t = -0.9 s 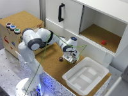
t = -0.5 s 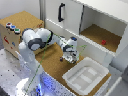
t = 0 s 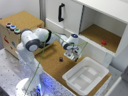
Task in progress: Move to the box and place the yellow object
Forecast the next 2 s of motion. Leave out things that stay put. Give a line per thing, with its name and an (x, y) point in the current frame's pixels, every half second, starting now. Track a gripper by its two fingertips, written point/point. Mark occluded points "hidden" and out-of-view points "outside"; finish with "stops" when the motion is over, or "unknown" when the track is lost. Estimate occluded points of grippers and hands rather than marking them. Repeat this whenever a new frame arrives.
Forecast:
small yellow block: hidden (76, 55) (79, 63) hidden hidden
gripper: (74, 57)/(72, 56) (78, 55)/(75, 54) (81, 63)/(78, 61) (85, 71)/(82, 69) (87, 74)/(84, 72)

